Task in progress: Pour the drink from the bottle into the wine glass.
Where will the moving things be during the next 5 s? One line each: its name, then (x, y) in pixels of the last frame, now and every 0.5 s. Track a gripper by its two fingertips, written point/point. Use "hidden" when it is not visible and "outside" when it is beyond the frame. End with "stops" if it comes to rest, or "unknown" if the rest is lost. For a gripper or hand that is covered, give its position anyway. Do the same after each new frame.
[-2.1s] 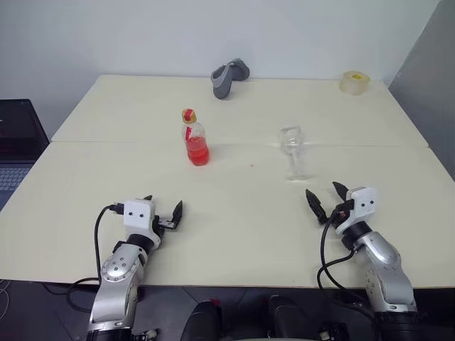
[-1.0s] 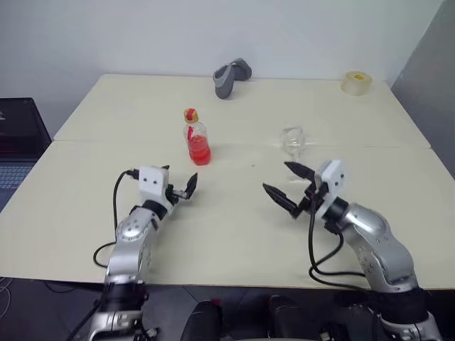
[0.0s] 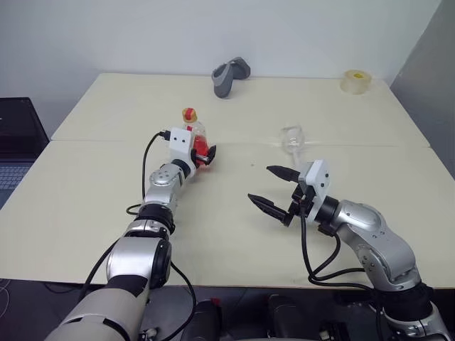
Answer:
plastic bottle of red drink: (196, 140) (198, 140) (237, 161) (256, 196) (256, 197) (257, 199) (256, 193) (251, 180) (251, 182) stops
yellow and red bottle cap: (189, 115) (192, 116) (236, 138) (262, 176) (264, 178) (269, 183) (264, 173) (259, 158) stops
left gripper: (188, 142)/(215, 145) (190, 141)/(210, 143) (232, 156)/(251, 168) (262, 189)/(269, 207) (263, 190)/(269, 207) (264, 191)/(269, 209) (258, 183)/(268, 200) (249, 170)/(262, 185) (249, 171)/(262, 185) (251, 173)/(264, 188) (252, 173)/(266, 188)
right gripper: (247, 194)/(266, 167) (247, 193)/(266, 166) (253, 186)/(273, 160) (247, 184)/(263, 158) (255, 183)/(260, 169) (268, 190)/(265, 173) (268, 178)/(277, 153) (250, 161)/(270, 145) (250, 161)/(268, 148) (252, 167)/(259, 154) (253, 167)/(258, 150)

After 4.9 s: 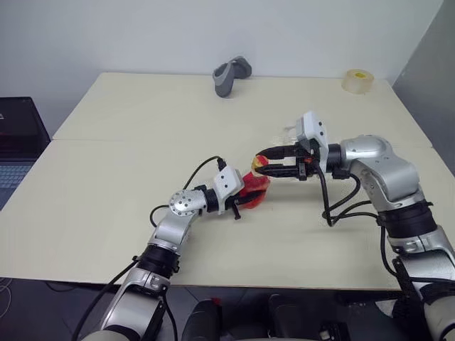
plastic bottle of red drink: (255, 185) (253, 172) (258, 180) stops
yellow and red bottle cap: (260, 164) (254, 148) (261, 154) stops
left gripper: (254, 175)/(266, 190) (248, 166)/(265, 179) (255, 173)/(270, 187) stops
right gripper: (255, 169)/(256, 154) (249, 159)/(267, 135) (255, 159)/(273, 134) (253, 171)/(269, 145) (247, 160)/(266, 137) (276, 170)/(292, 150) (259, 169)/(275, 146) (247, 161)/(262, 143) (247, 158)/(256, 147) stops

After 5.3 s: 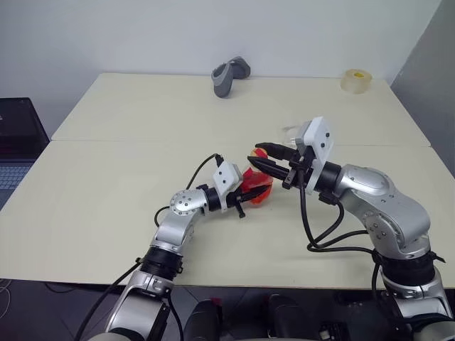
plastic bottle of red drink: (257, 179) (258, 180) (258, 181) (258, 184) (265, 189) (257, 179) (226, 162) (191, 154) (156, 146) stops
yellow and red bottle cap: (259, 155) (256, 154) (253, 154) (291, 174) (329, 203) (337, 215) hidden hidden hidden (342, 217) (338, 216)
left gripper: (255, 171)/(270, 186) (255, 172)/(269, 187) (255, 174)/(269, 188) (258, 176)/(272, 191) (270, 181)/(279, 197) (259, 173)/(272, 187) (221, 157)/(241, 167) (184, 155)/(210, 161) (147, 153)/(178, 156) (171, 166)/(200, 178) (226, 148)/(245, 172)
right gripper: (247, 157)/(255, 145) (245, 157)/(251, 144) (241, 157)/(248, 144) (280, 176)/(288, 166) (319, 202)/(328, 195) (331, 220)/(347, 206) (302, 206)/(321, 183) (262, 203)/(278, 175) (223, 200)/(235, 168) (267, 160)/(287, 143) (295, 144)/(302, 138)

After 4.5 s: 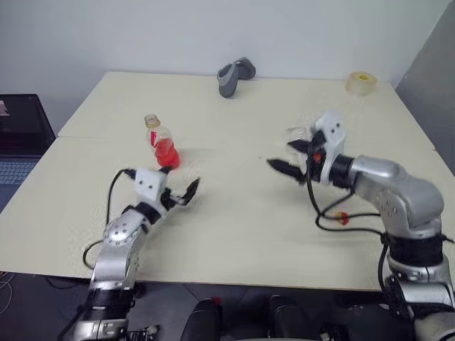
clear wine glass: (294, 151) (294, 151) (294, 151) (277, 145) (261, 140) (251, 135) (253, 137) (255, 143) (256, 153) (262, 164) (271, 173)
left gripper: (171, 166)/(200, 178) (226, 148)/(245, 172) (233, 153)/(250, 178) (221, 153)/(239, 177) (209, 153)/(228, 175) (205, 154)/(224, 175) (205, 155)/(223, 176) (207, 158)/(224, 179) (208, 161)/(225, 184) (212, 172)/(225, 196) (216, 181)/(227, 207)
right gripper: (267, 160)/(287, 143) (295, 144)/(302, 138) (286, 159)/(299, 153) (274, 156)/(283, 151) (261, 153)/(267, 150) (251, 150)/(257, 148) (251, 152)/(257, 150) (252, 158)/(259, 156) (254, 167)/(261, 165) (260, 178)/(267, 176) (265, 188)/(273, 186)

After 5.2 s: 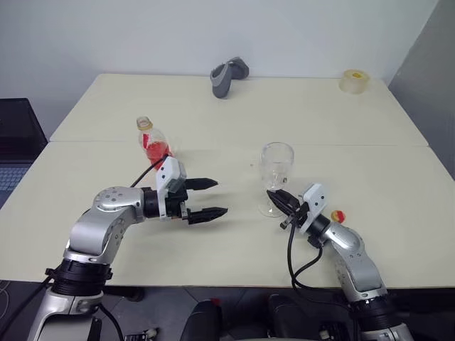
plastic bottle of red drink: (155, 146) (155, 146) (155, 146) (155, 146) (155, 146) (155, 146) (155, 146) (155, 146) (155, 146) (159, 146) (171, 131)
clear wine glass: (275, 176) (279, 181) (280, 180) (263, 168) (240, 153) stops
left gripper: (218, 183)/(228, 210) (223, 187)/(232, 215) (223, 188)/(232, 217) (214, 185)/(225, 213) (205, 181)/(218, 206) (205, 178)/(220, 200) (170, 172)/(196, 184) (139, 161)/(172, 163) (142, 153)/(173, 155) (151, 146)/(175, 148) (162, 131)/(181, 134)
right gripper: (267, 190)/(275, 190) (259, 202)/(277, 198) (262, 189)/(277, 192) (249, 178)/(259, 180) (230, 165)/(240, 166) (225, 176)/(245, 164) (252, 204)/(269, 180) (246, 207)/(263, 179) (243, 210)/(260, 182) (241, 210)/(258, 181) (242, 193)/(264, 166)

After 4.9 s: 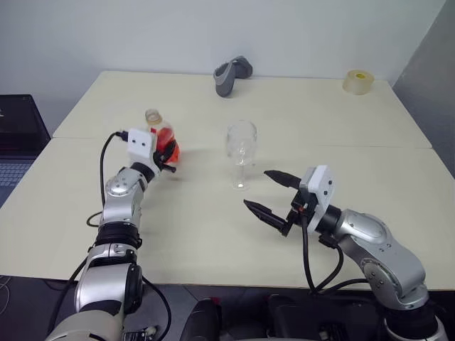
plastic bottle of red drink: (163, 138) (202, 104) (205, 98) (212, 98) (214, 96) (210, 96) (205, 94) (205, 93) (210, 94) (213, 97) (168, 118)
left gripper: (154, 139)/(175, 140) (192, 99)/(207, 112) (202, 106)/(210, 91) (207, 107)/(215, 86) (208, 104)/(216, 81) (203, 103)/(210, 80) (198, 101)/(204, 80) (199, 99)/(205, 77) (203, 100)/(209, 77) (206, 103)/(214, 80) (158, 119)/(178, 124)
right gripper: (243, 200)/(264, 172) (239, 166)/(265, 143) (232, 164)/(258, 142) (229, 160)/(257, 138) (229, 159)/(257, 137) (229, 159)/(257, 137) (229, 159)/(257, 137) (229, 161)/(257, 139) (228, 163)/(255, 141) (229, 164)/(256, 142) (234, 199)/(250, 166)

